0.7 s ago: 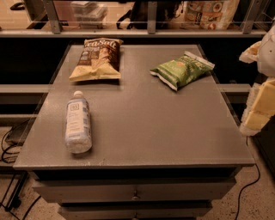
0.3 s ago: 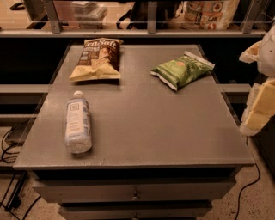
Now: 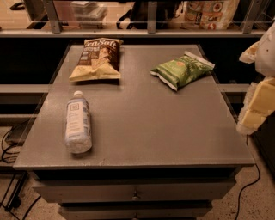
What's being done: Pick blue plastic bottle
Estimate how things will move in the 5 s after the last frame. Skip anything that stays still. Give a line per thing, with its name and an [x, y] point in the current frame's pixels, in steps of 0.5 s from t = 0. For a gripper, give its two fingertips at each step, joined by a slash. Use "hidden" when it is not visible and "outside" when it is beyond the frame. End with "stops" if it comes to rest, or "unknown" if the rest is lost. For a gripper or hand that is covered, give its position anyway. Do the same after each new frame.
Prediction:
robot gripper with yellow fingers: [243, 130]/[242, 59] [215, 125]/[235, 69] [195, 116]/[231, 71] [181, 109]/[226, 71] [156, 109]/[203, 72] [124, 110]/[173, 73] [94, 112]/[145, 74] [68, 114]/[121, 76] [47, 117]/[103, 79] [34, 124]/[97, 93] [35, 133]/[98, 107]

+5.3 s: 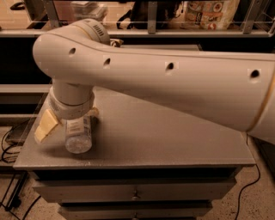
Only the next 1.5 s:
clear plastic bottle with white and blue label: [78, 124] [80, 123] [82, 120] [85, 118]
robot gripper with yellow fingers: [39, 140]/[96, 113] [67, 133]/[92, 118] [71, 128]/[94, 116] [73, 125]/[96, 113]

